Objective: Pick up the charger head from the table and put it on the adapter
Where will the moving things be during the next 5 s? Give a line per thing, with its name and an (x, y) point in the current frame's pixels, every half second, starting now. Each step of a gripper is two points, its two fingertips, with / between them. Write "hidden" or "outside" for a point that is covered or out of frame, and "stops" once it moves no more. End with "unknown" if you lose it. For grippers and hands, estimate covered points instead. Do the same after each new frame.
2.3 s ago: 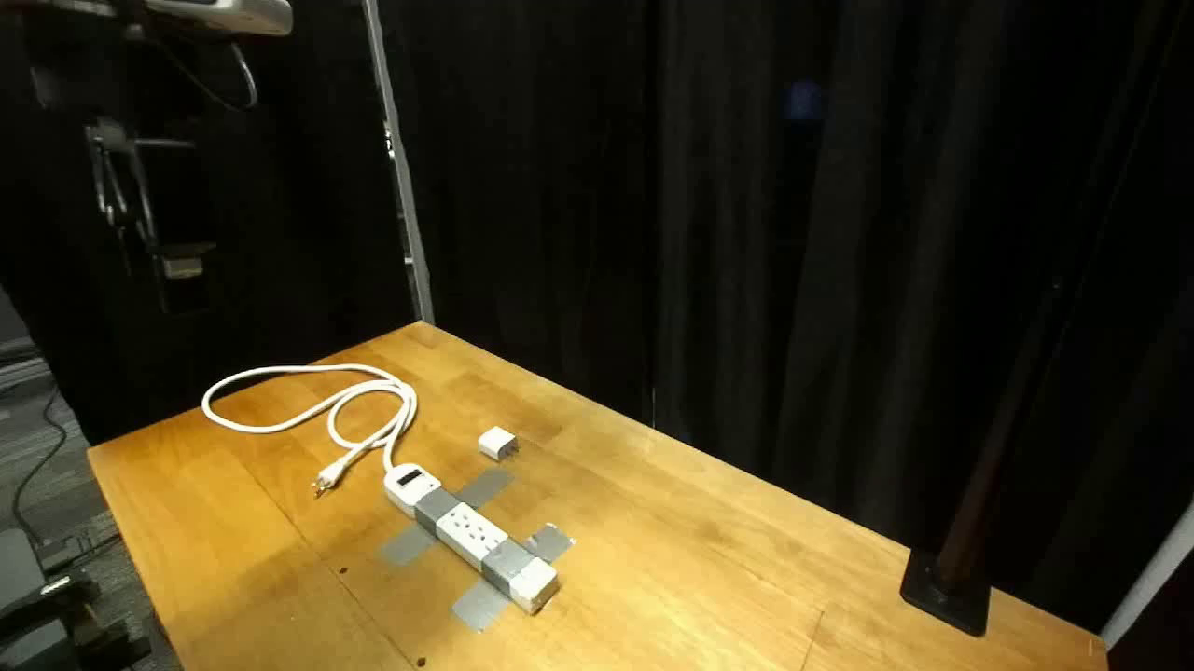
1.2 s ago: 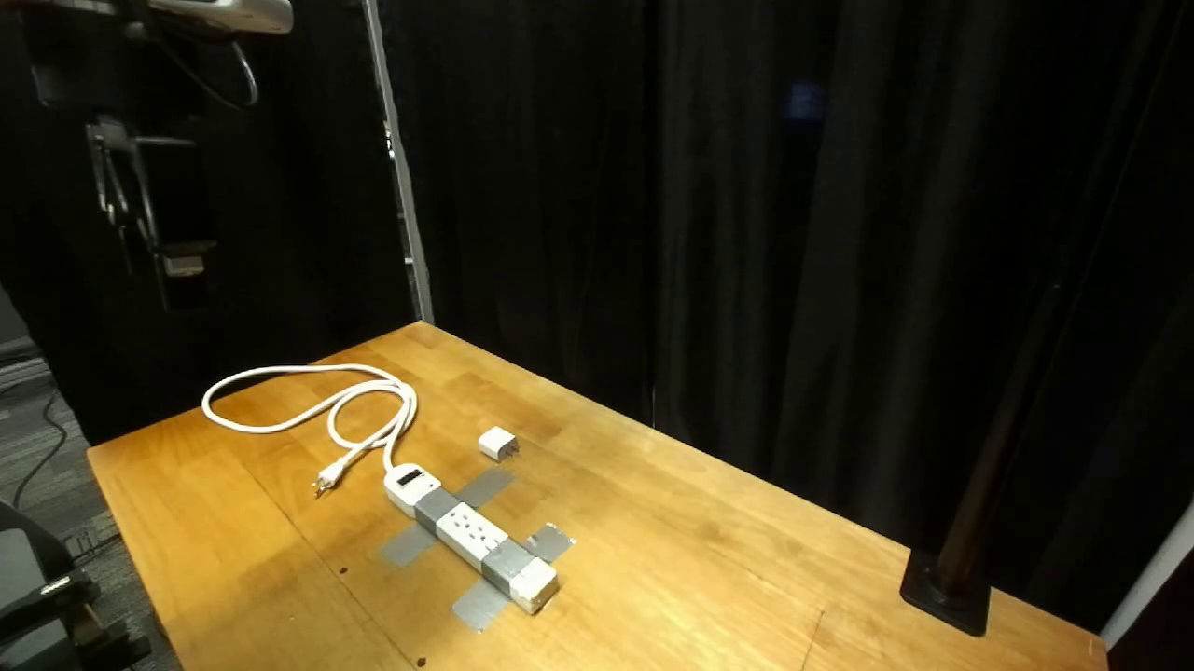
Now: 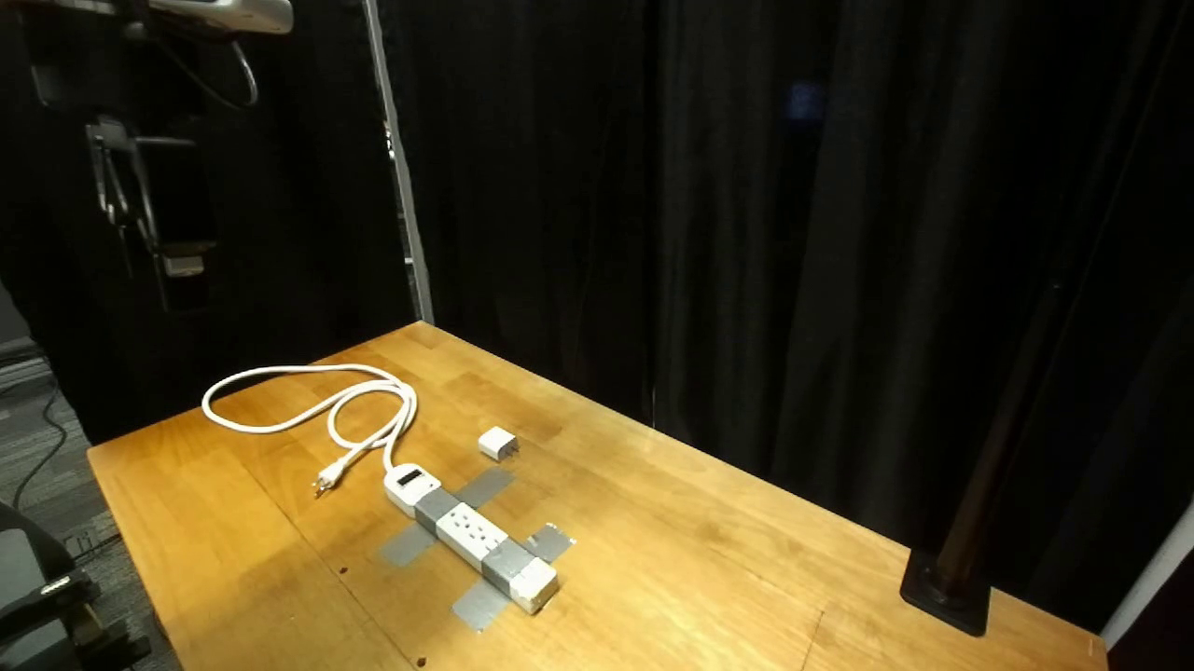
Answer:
gripper: (193, 307)/(156, 279) (193, 307)/(156, 279) (193, 307)/(156, 279) (193, 307)/(156, 279) (193, 307)/(156, 279) (192, 319)/(156, 290) (194, 322)/(154, 293) (193, 321)/(152, 292) (193, 322)/(152, 292) (292, 307)/(271, 280) (360, 301)/(355, 293)

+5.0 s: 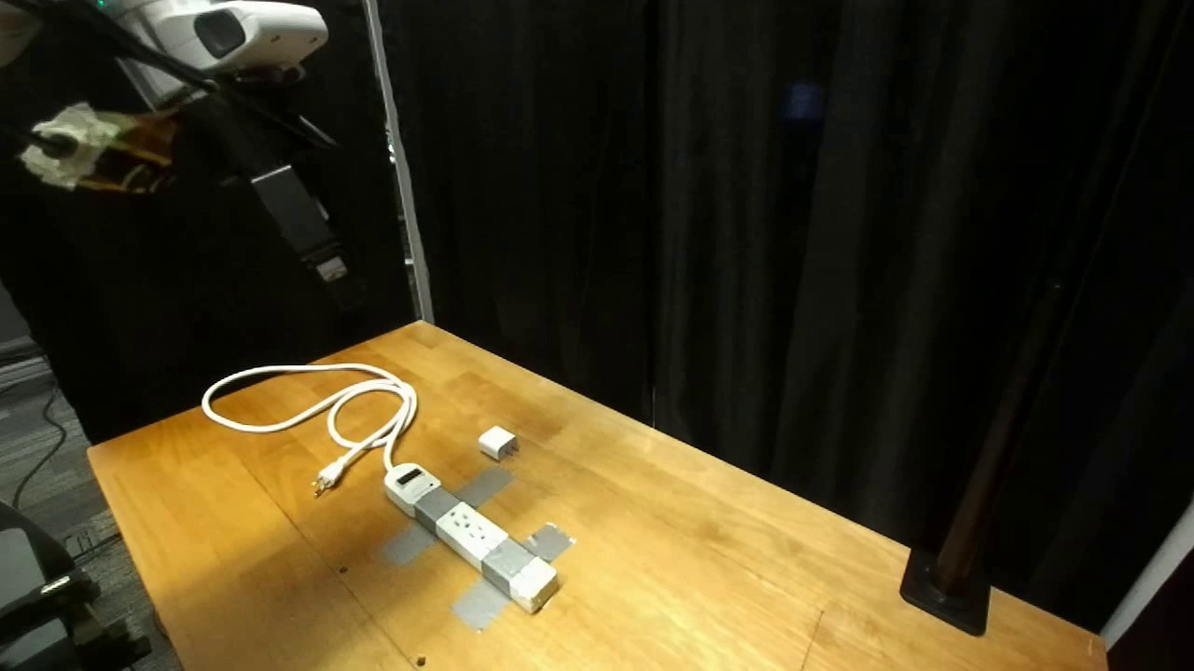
gripper: (360, 301)/(355, 293) (293, 352)/(312, 349) (301, 368)/(318, 362) (373, 349)/(405, 336) (437, 376)/(475, 354) (465, 417)/(509, 387) (466, 439)/(508, 407) (477, 449)/(516, 417) (498, 457)/(519, 440) (487, 457)/(518, 432) (488, 457)/(515, 436)

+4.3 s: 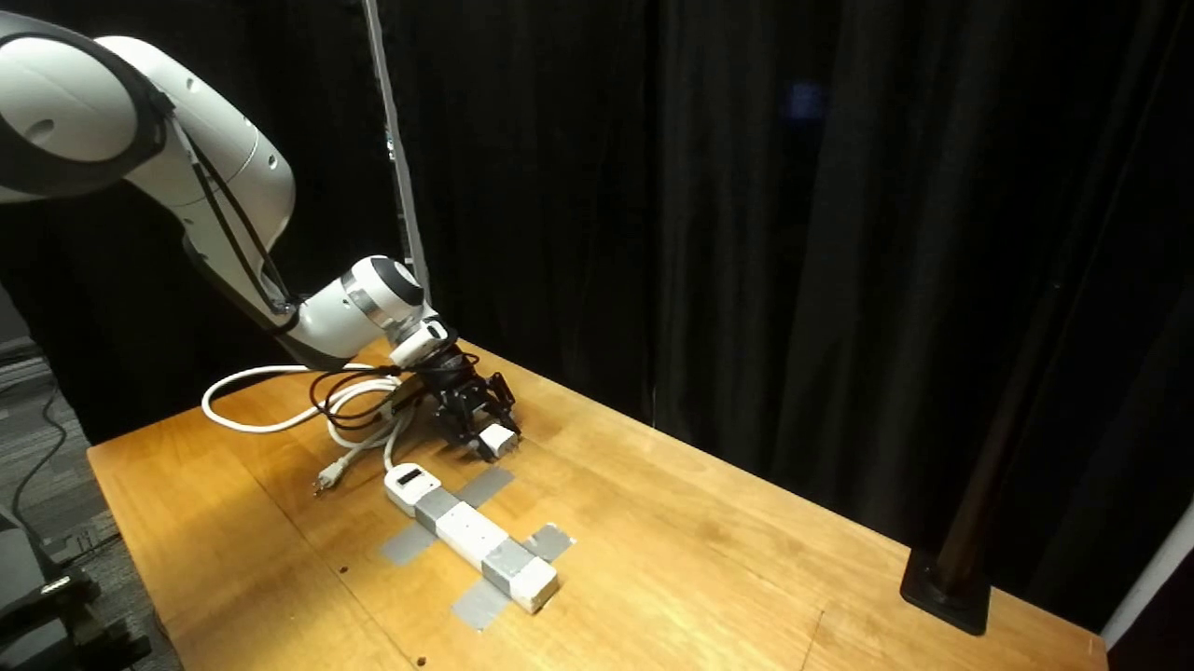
white charger head: (498, 442) (500, 442) (501, 442) (493, 442) (465, 443) (438, 443) (420, 431) (416, 441) (441, 466) (443, 481) (449, 487)
gripper: (494, 456)/(518, 436) (483, 457)/(516, 430) (493, 456)/(512, 441) (509, 445)/(527, 431) (521, 435)/(540, 418) (442, 469)/(468, 449) (401, 448)/(431, 427) (396, 458)/(426, 438) (420, 482)/(451, 465) (423, 492)/(453, 478) (425, 491)/(456, 478)

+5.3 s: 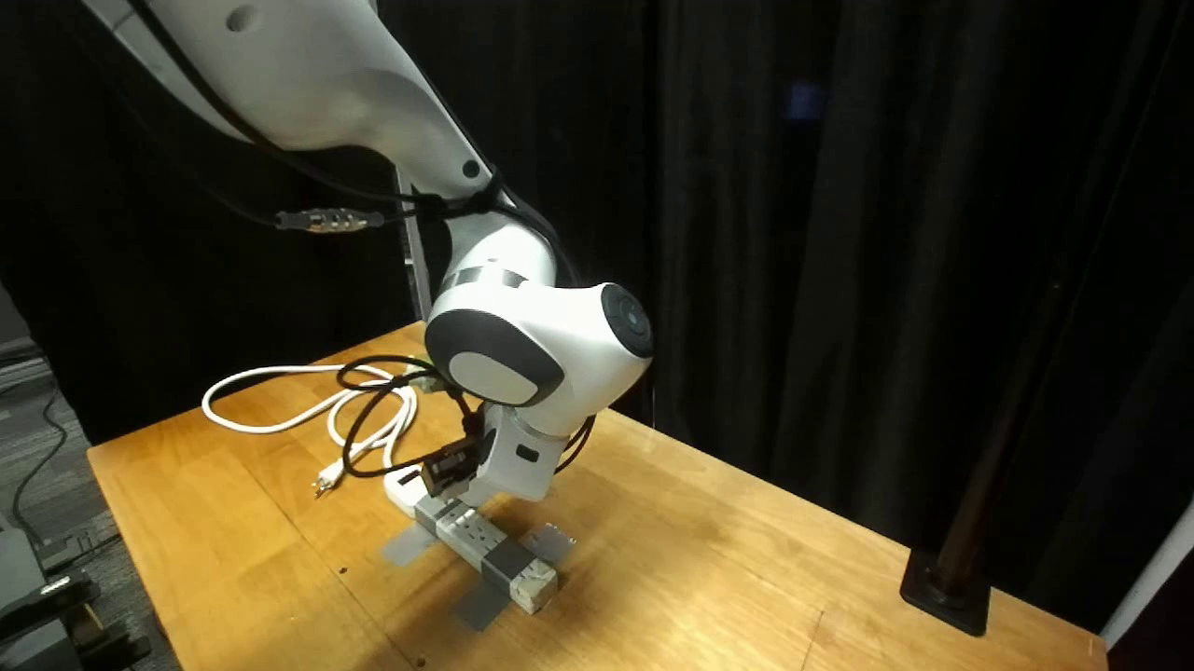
white charger head: (455, 488) (457, 497) (460, 505) stops
gripper: (431, 494)/(461, 480) (450, 504)/(479, 490) (441, 509)/(471, 494) (452, 507)/(481, 488) (455, 510)/(485, 491) (443, 497)/(472, 478) (432, 515)/(463, 495) (448, 515)/(478, 494) (436, 518)/(467, 497) stops

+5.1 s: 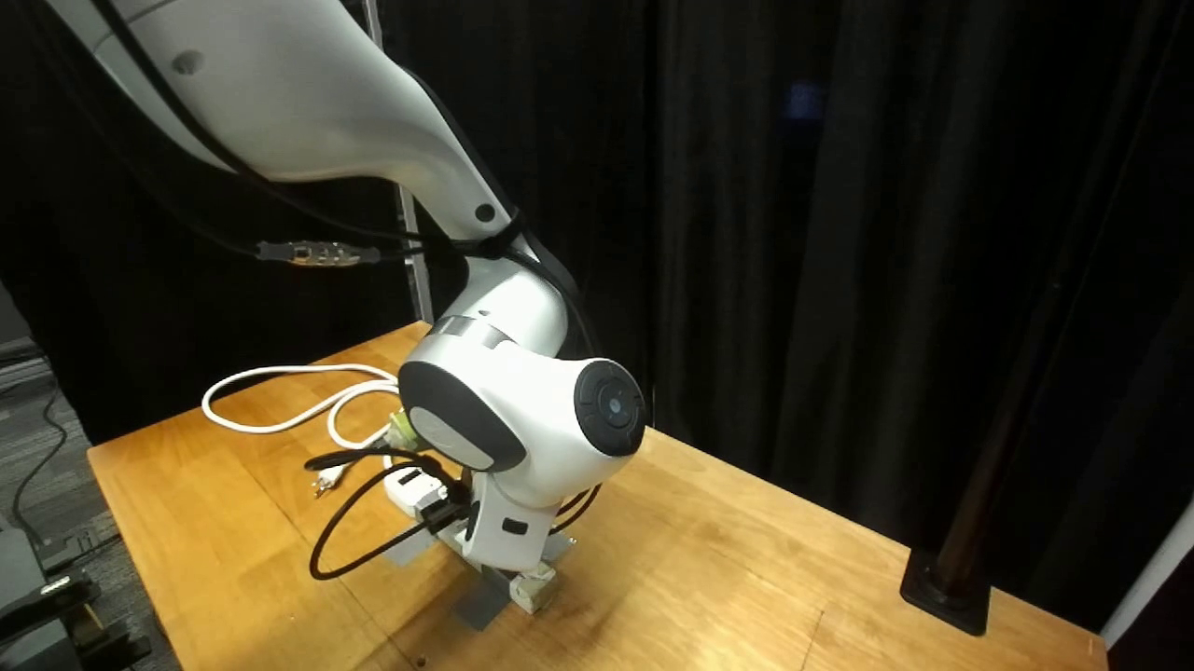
gripper: (438, 520)/(469, 502) (438, 524)/(469, 504) (438, 524)/(469, 504) (445, 576)/(496, 542) (452, 580)/(513, 538) (483, 537)/(536, 487) (485, 513)/(519, 476) (473, 498)/(480, 493) (452, 488)/(456, 485) stops

